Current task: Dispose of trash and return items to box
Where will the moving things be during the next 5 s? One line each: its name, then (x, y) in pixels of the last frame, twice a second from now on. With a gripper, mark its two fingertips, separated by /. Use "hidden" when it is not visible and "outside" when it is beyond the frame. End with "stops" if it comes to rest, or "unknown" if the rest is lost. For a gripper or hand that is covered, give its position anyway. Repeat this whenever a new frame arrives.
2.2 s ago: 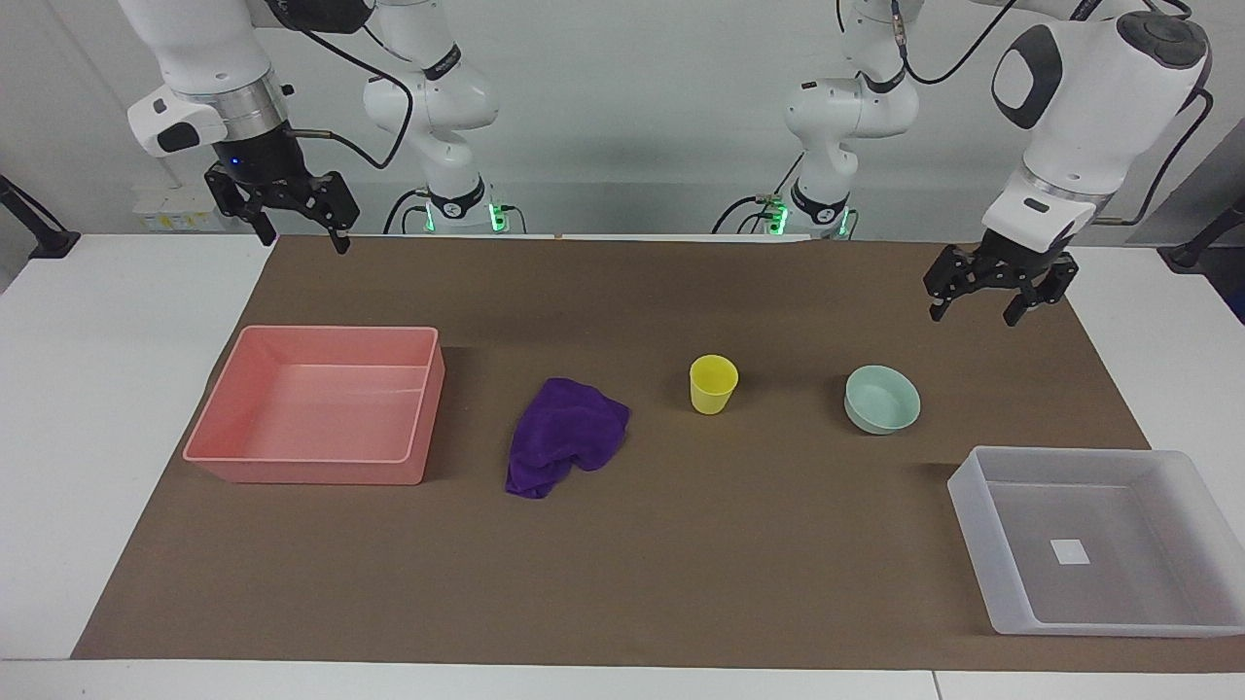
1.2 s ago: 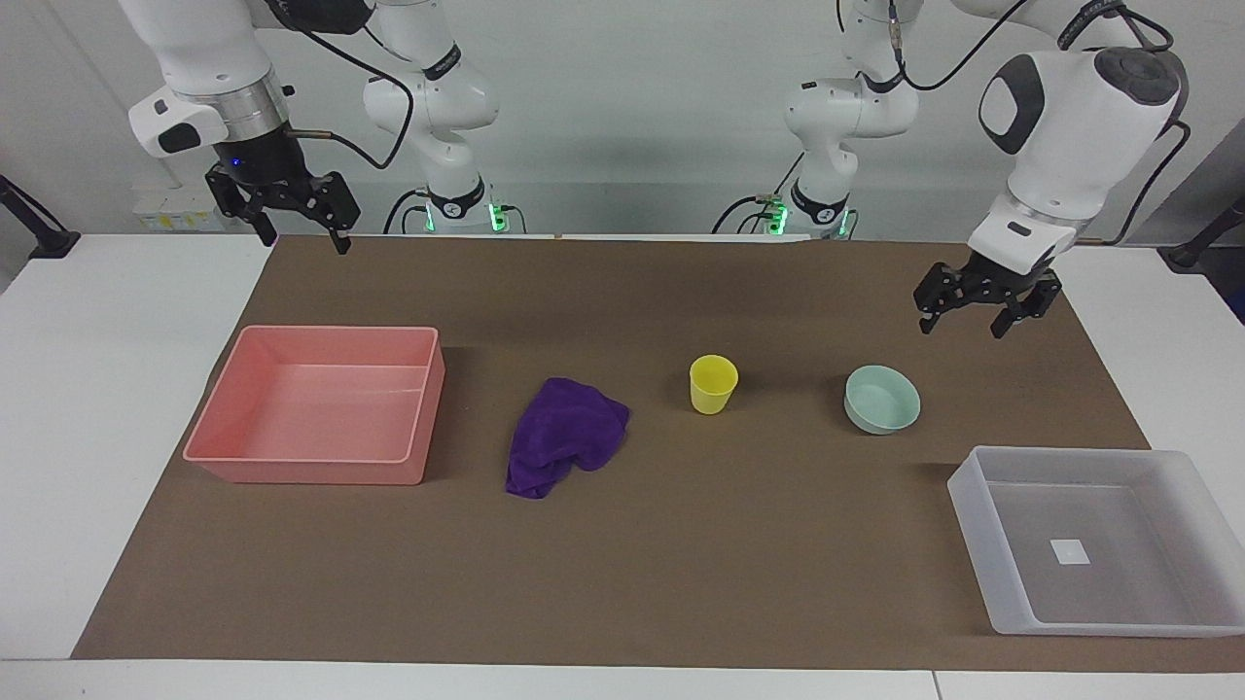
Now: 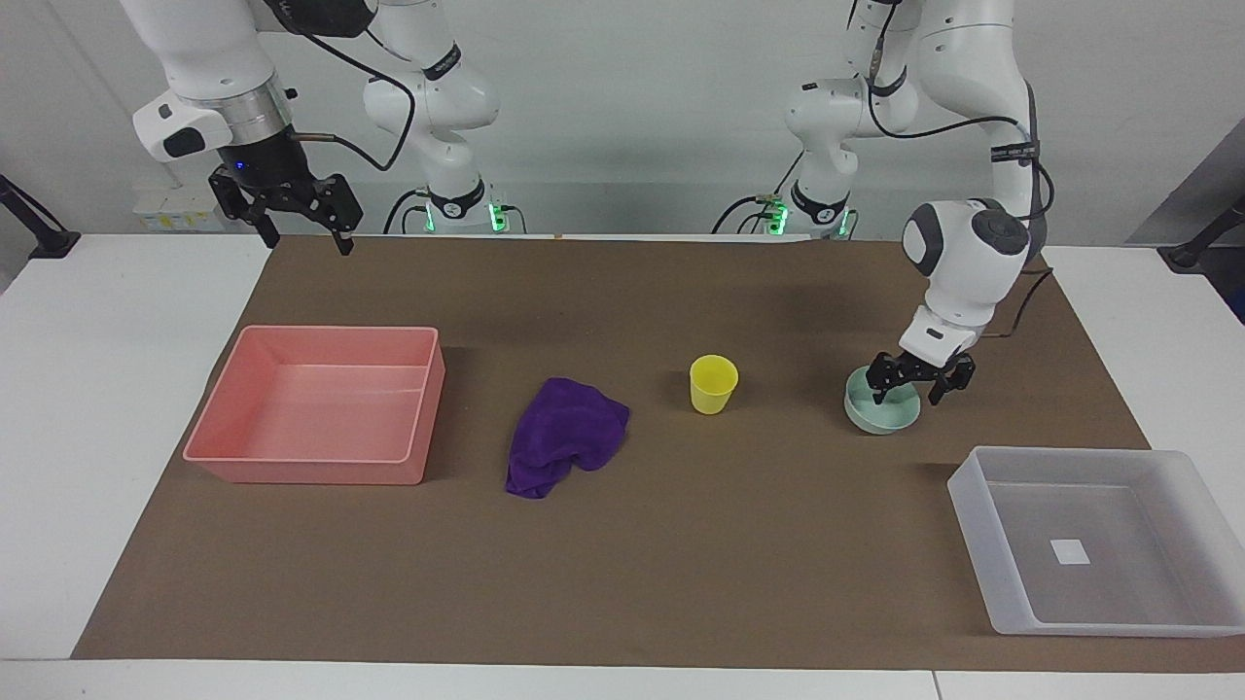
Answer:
mint green bowl: (881, 399) (877, 399) (918, 402) (998, 430) (1062, 495) (1073, 537) (1066, 546) stops
robot's left gripper: (879, 403)/(931, 403) (899, 412)/(912, 412) (943, 407)/(945, 407) (1032, 426)/(1034, 426) (1102, 505)/(1104, 505) (1105, 537)/(1107, 537) (1095, 546)/(1097, 545) (1089, 543)/(1131, 540) (1073, 482)/(1141, 480) (913, 415)/(977, 414) (786, 403)/(846, 409)
robot's right gripper: (276, 243)/(345, 250) (285, 246)/(355, 249) (288, 244)/(358, 247) (289, 245)/(359, 248) (290, 252)/(360, 255) (356, 318)/(423, 321) (419, 378)/(482, 379) (489, 424)/(547, 427) (523, 444)/(577, 448) (529, 446)/(566, 449) (538, 432)/(540, 432)

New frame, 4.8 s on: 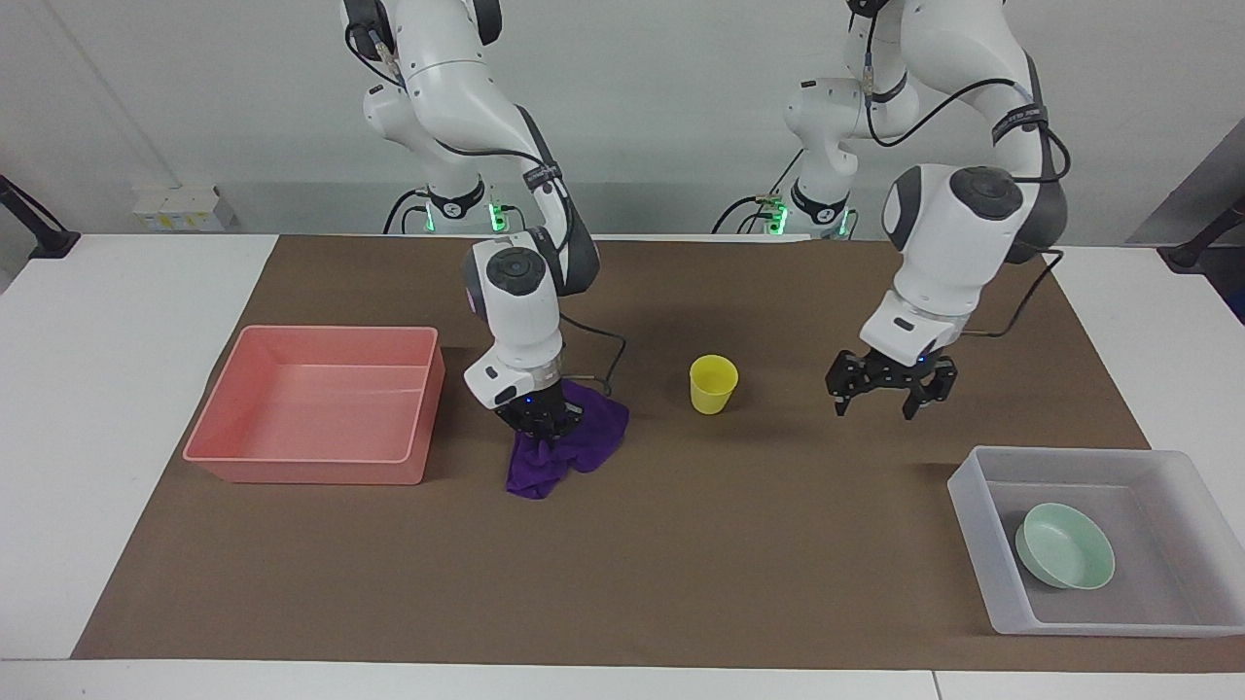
yellow cup: (714, 383) (714, 383) (714, 383) (722, 389) (842, 416) (1014, 457) (1089, 504) (1086, 525) (1064, 524) stops
purple cloth: (564, 437) (547, 434) (517, 371) (410, 362) (327, 375) (335, 389) (346, 406) stops
robot's left gripper: (841, 412)/(903, 415) (734, 383)/(791, 392) (719, 390)/(757, 396) (740, 395)/(742, 396) (866, 419)/(869, 419) (1040, 456)/(1043, 456) (1116, 503)/(1119, 503) (1111, 526)/(1113, 526) (1087, 526)/(1090, 526) (1078, 518)/(1127, 519) (1027, 439)/(1095, 443)
robot's right gripper: (538, 444)/(550, 445) (532, 406)/(535, 407) (501, 342)/(503, 342) (390, 331)/(393, 332) (305, 349)/(308, 349) (310, 368)/(312, 369) (319, 387)/(327, 388) (294, 384)/(347, 387) (319, 359)/(379, 364) (326, 309)/(390, 317) (285, 257)/(355, 265)

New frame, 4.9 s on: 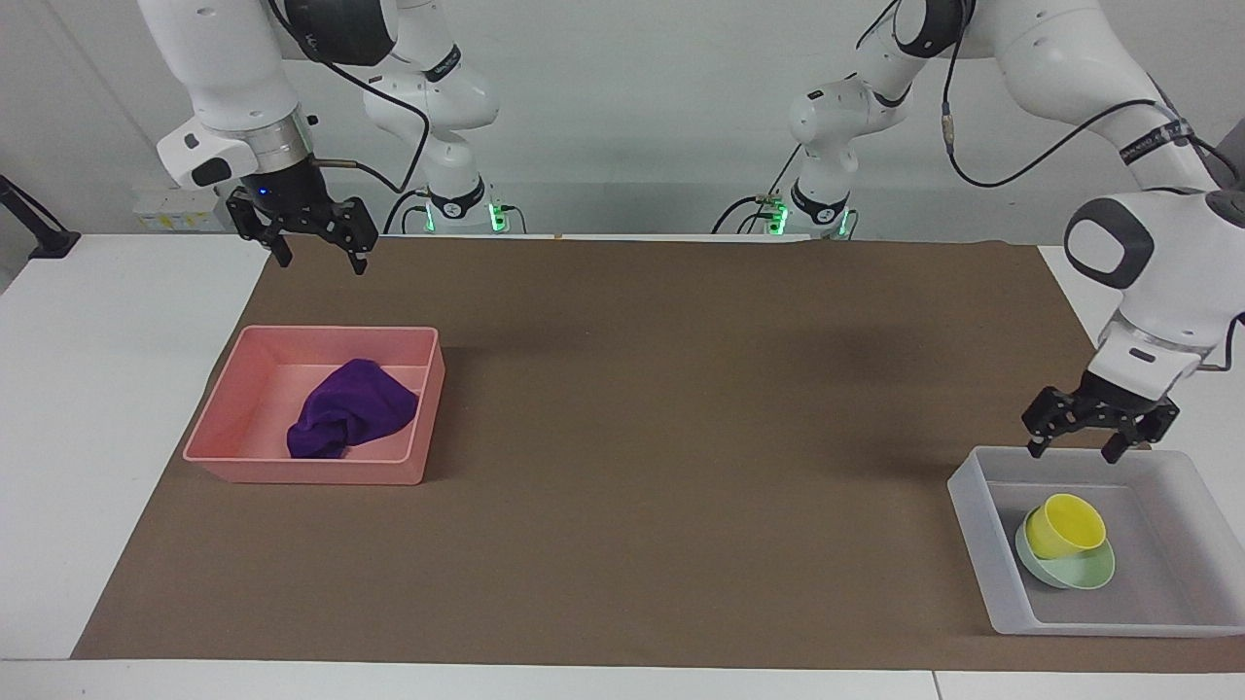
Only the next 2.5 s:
robot's left gripper: (1041, 455)/(1110, 459) (932, 358)/(1000, 362) (899, 319)/(968, 323) (909, 315)/(980, 319) (920, 313)/(992, 318) (909, 310)/(980, 315)

